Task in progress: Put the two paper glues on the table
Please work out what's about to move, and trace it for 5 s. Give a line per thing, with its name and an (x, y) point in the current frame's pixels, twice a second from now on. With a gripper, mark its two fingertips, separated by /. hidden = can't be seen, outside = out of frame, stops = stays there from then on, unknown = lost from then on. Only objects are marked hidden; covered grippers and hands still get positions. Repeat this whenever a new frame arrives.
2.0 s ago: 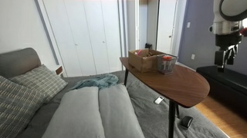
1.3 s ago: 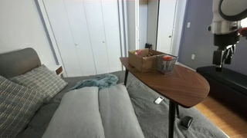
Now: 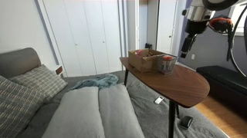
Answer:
gripper: (187, 50)/(183, 57) (176, 48)/(173, 55) (170, 51)/(169, 55) (169, 52)/(168, 56) (169, 54)/(168, 58) (169, 54)/(169, 58) stops

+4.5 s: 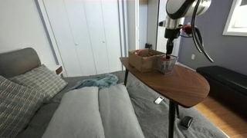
glue stick with orange cap: (164, 64) (164, 64) (164, 64) (164, 64) (164, 64) (163, 62) (165, 55) (171, 47) (182, 46) (192, 49) (192, 56)
gripper: (168, 56)/(168, 59) (168, 55)/(168, 59) (168, 56)/(168, 60) (167, 58)/(167, 61) (166, 59)/(166, 61) (166, 57)/(166, 59) (168, 50)/(168, 52) (174, 42)/(174, 43) (185, 32)/(184, 33) (196, 43)/(195, 45) (195, 61)/(194, 62)

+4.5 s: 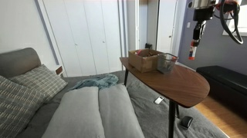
glue stick with orange cap: (193, 50) (192, 57) (191, 63) (190, 68) stops
gripper: (197, 45)/(195, 46) (194, 61)/(193, 63) (193, 60)/(190, 63) (189, 46)/(183, 51) (181, 48)/(172, 53) (177, 53)/(166, 56) (175, 55)/(163, 57) (175, 56)/(163, 57) (174, 57)/(162, 57) (172, 57)/(160, 57) (169, 57)/(158, 57)

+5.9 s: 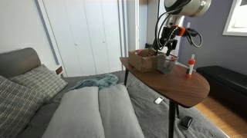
gripper: (167, 56)/(155, 56) (167, 52)/(155, 52) (175, 51)/(163, 52) (177, 53)/(165, 55) (175, 56)/(163, 57) (173, 58)/(161, 58) (170, 58)/(158, 59) (168, 58)/(157, 60) stops

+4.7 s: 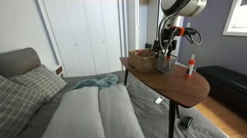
glue stick with orange cap: (167, 64) (168, 64) (167, 64) (167, 64) (167, 64) (167, 64) (167, 64) (170, 61) (174, 55) (179, 49) (181, 56)
gripper: (168, 57)/(157, 58) (168, 56)/(157, 58) (171, 54)/(160, 56) (173, 53)/(163, 54) (171, 56)/(166, 57) (172, 56)/(166, 57) (172, 57)/(167, 58) (171, 58)/(168, 59) (175, 50)/(171, 51) (181, 38)/(178, 39) (187, 45)/(183, 46)

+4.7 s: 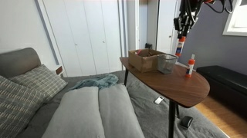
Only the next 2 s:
glue stick with orange cap: (180, 46) (182, 61) (180, 70) (178, 72) (178, 72)
gripper: (184, 38)/(180, 39) (186, 51)/(183, 52) (181, 64)/(178, 66) (183, 62)/(177, 65) (192, 47)/(183, 52)

